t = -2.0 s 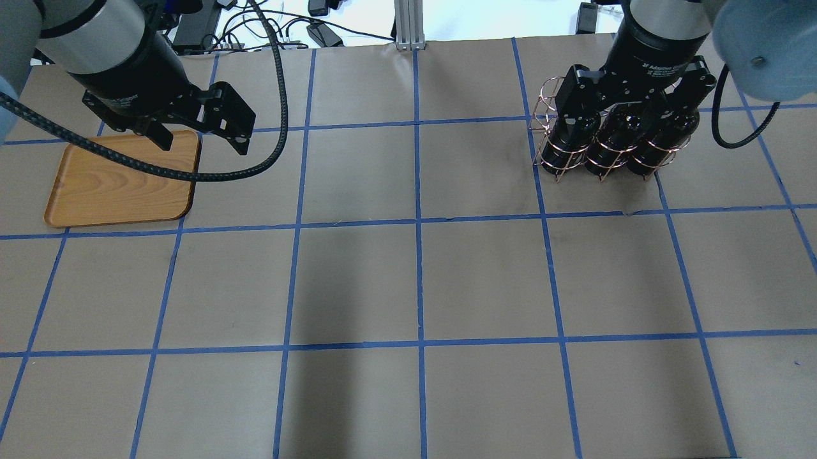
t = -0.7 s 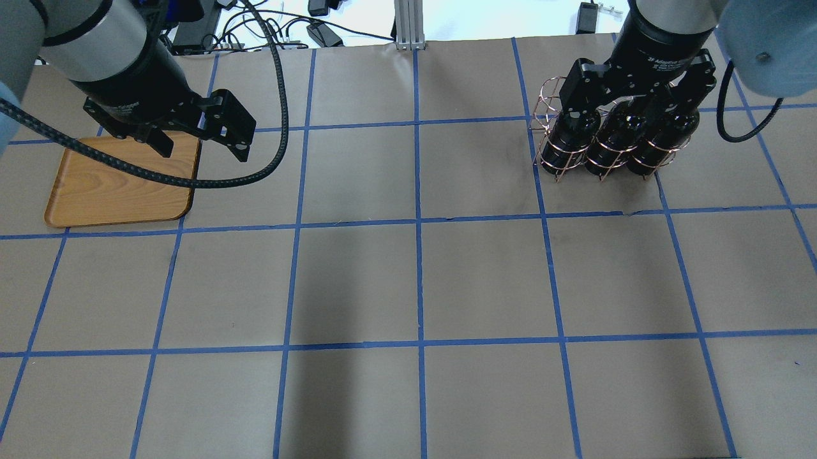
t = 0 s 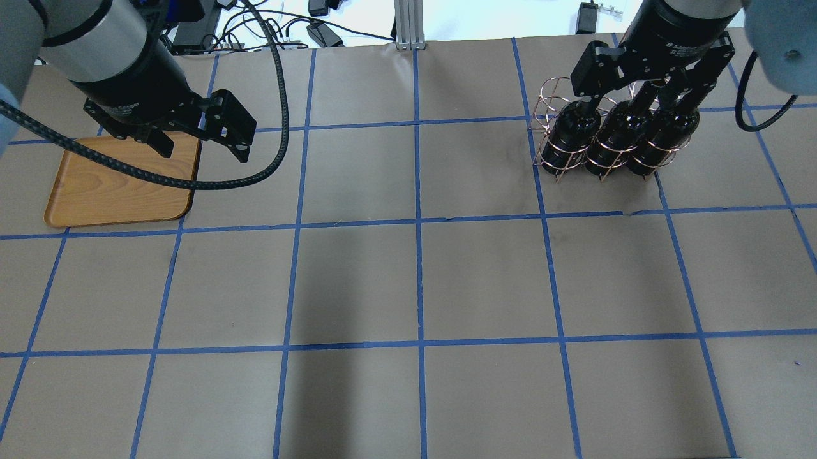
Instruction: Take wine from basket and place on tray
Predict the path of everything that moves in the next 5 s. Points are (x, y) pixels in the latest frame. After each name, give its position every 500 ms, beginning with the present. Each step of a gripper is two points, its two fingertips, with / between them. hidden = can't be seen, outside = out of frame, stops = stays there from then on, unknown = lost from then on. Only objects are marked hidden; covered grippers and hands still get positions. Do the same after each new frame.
dark wine bottle: (623, 130) (623, 130) (623, 130) (623, 130) (623, 130) (623, 130) (623, 130) (623, 130) (624, 129) (629, 120) (642, 115)
robot's right gripper: (594, 104)/(664, 99) (650, 84)/(716, 73) (648, 81)/(700, 69) (639, 87)/(684, 77) (631, 92)/(675, 83) (633, 95)/(670, 87) (636, 95)/(667, 88) (637, 91)/(664, 86) (641, 90)/(659, 87) (648, 75)/(668, 71) (669, 55)/(691, 50)

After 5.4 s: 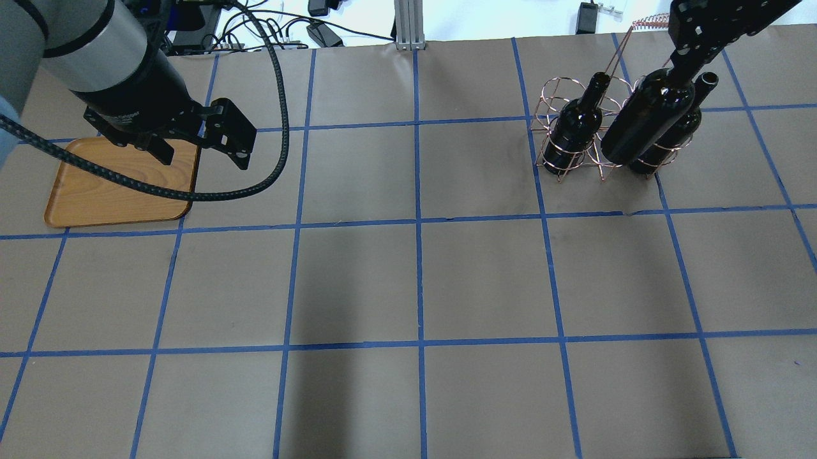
dark wine bottle: (651, 112) (618, 131) (528, 160) (431, 205) (391, 247) (378, 272) (384, 283) stops
robot's left gripper: (174, 158)/(244, 162) (173, 160)/(243, 163) (173, 162)/(244, 165) (173, 164)/(243, 168) (174, 167)/(244, 170) (173, 168)/(243, 171) (172, 167)/(242, 171) (171, 168)/(242, 171) (188, 182)/(259, 178) (274, 225)/(343, 218) (319, 243)/(383, 233)
robot's right gripper: (678, 62)/(703, 58) (635, 82)/(660, 79) (518, 112)/(542, 112) (415, 162)/(437, 164) (379, 213)/(399, 216) (365, 234)/(386, 237) (371, 246)/(391, 249) (354, 229)/(411, 237) (398, 176)/(462, 179) (491, 120)/(555, 117) (561, 102)/(628, 106)

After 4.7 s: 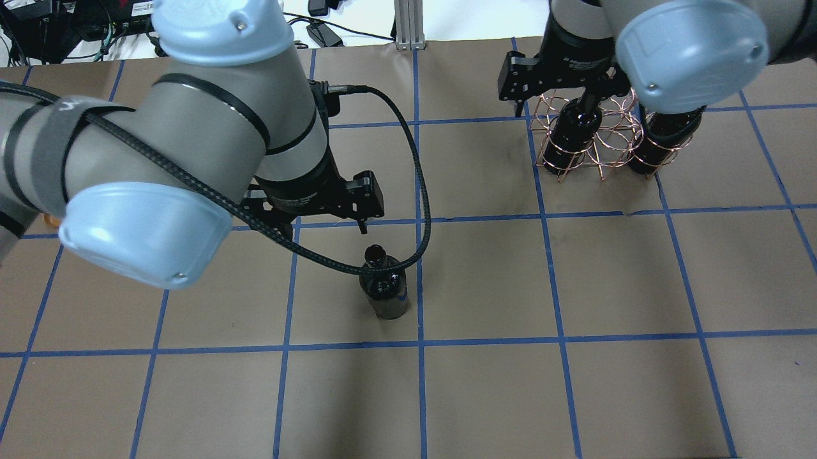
dark wine bottle: (384, 283) (384, 283) (384, 283) (384, 283) (384, 283) (384, 283) (377, 247) (307, 196) (196, 159) (107, 141) (66, 138)
robot's left gripper: (292, 233)/(359, 225) (329, 247)/(393, 238) (347, 253)/(409, 245) (348, 261)/(409, 253) (349, 266)/(404, 260) (365, 264)/(389, 262) (360, 235)/(382, 232) (252, 149)/(276, 147) (77, 115)/(103, 113) (26, 95)/(49, 94) (4, 104)/(25, 103)
robot's right gripper: (520, 108)/(585, 108) (565, 105)/(633, 109) (564, 109)/(631, 111) (564, 108)/(631, 107) stops

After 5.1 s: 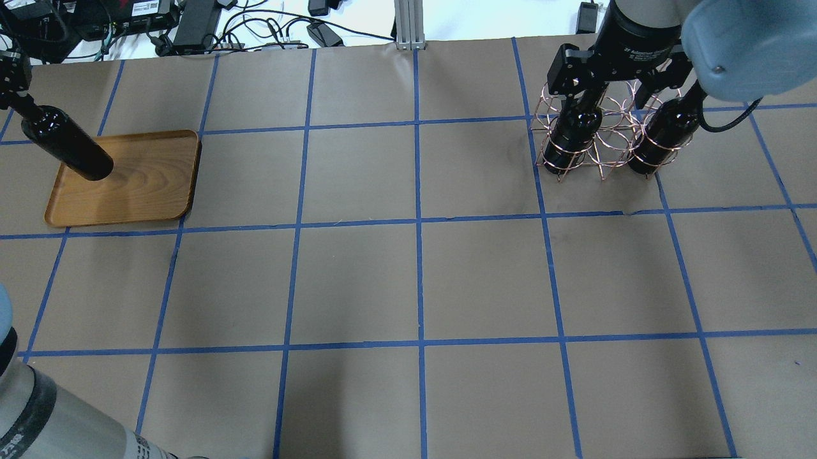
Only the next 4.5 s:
dark wine bottle: (63, 139) (65, 144) (68, 149) (71, 155) stops
robot's left gripper: (2, 105)/(23, 103) (2, 113)/(22, 110) (5, 122)/(24, 120) (7, 129)/(27, 127) outside/(25, 126) outside/(16, 102) (57, 102)/(104, 102) (153, 117)/(214, 122) (185, 122)/(250, 129) (179, 130)/(245, 138)

